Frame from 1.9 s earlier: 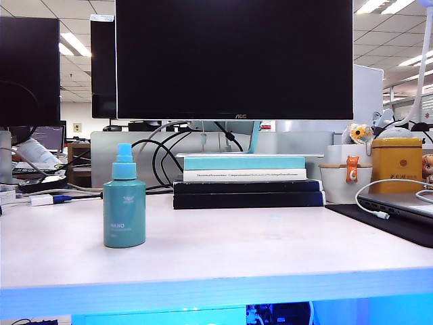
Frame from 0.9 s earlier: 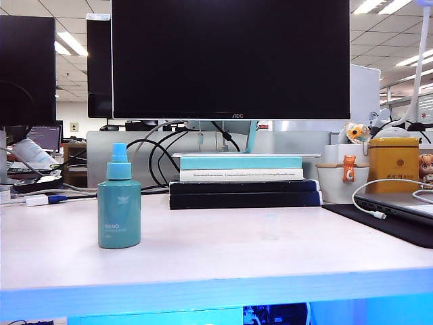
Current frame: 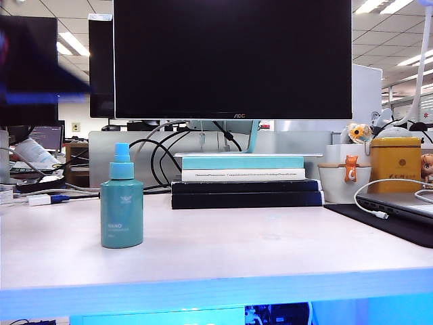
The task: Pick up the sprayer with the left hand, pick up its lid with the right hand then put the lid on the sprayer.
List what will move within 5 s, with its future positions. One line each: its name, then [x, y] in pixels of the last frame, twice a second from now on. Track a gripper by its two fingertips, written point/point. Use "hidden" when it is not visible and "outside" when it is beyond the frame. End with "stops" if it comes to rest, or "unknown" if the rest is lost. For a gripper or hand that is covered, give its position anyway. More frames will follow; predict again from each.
teal spray bottle: [122, 200] [122, 200] [122, 200] [122, 200] [122, 200] [123, 200] [123, 200] [124, 199] [127, 199] [129, 199] [131, 199]
robot's left gripper: [92, 96]/[100, 92] [88, 158]/[95, 153] [97, 184]/[104, 181] [106, 200]/[112, 200] [111, 191]/[115, 193] [120, 188]/[125, 190] [127, 207]/[132, 209] [131, 207]/[135, 208] [132, 206]/[136, 207] [135, 207]/[138, 209] [137, 209]/[139, 211]
robot's right gripper: outside outside [369, 118]/[370, 118] [326, 134]/[335, 140] [319, 157]/[329, 164] [312, 151]/[321, 158] [311, 153]/[320, 159] [300, 177]/[321, 191] [289, 190]/[308, 201] [277, 207]/[296, 214] [268, 219]/[288, 224]

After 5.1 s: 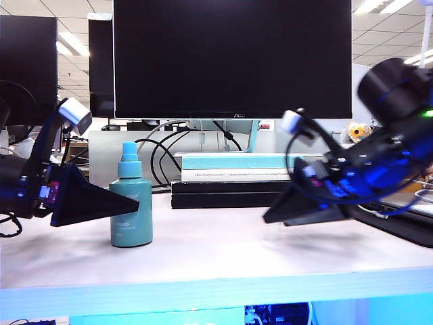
teal spray bottle: [131, 199] [131, 199] [131, 199] [131, 199] [131, 199] [137, 200] [144, 201] stops
clear plastic lid: [272, 227] [271, 224] [265, 209] [223, 164] [175, 114] [164, 116] [157, 122] [152, 126] [150, 136] [149, 144] [147, 148]
robot's left gripper: [137, 209]/[139, 211] [137, 209]/[139, 211] [137, 209]/[139, 211] [137, 209]/[139, 211] [138, 209]/[139, 210] [141, 209]/[141, 210] [153, 211]/[152, 213] stops
robot's right gripper: [262, 220]/[282, 225] [258, 230]/[273, 233] [260, 222]/[266, 223] [212, 136]/[217, 142] [168, 106]/[173, 114] [146, 113]/[152, 119] [147, 117]/[153, 123] [137, 121]/[144, 128] [141, 137]/[147, 141] [144, 144]/[151, 147] [144, 154]/[160, 159]

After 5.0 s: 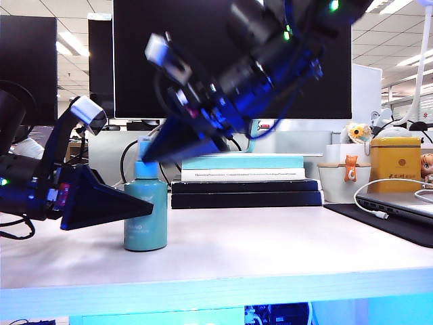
robot's left gripper: [152, 211]/[153, 213] [152, 211]/[153, 213] [152, 212]/[153, 215] [149, 218]/[154, 220] [133, 183]/[142, 181] [88, 156]/[100, 148] [12, 106]/[40, 97] outside/[4, 76] outside outside outside
robot's right gripper: [144, 156]/[161, 161] [145, 160]/[169, 165] [166, 110]/[188, 119] [187, 100]/[209, 112] [218, 101]/[242, 112] [253, 75]/[274, 86] [315, 49]/[328, 52] [394, 15]/[407, 17] [425, 39]/outside outside outside

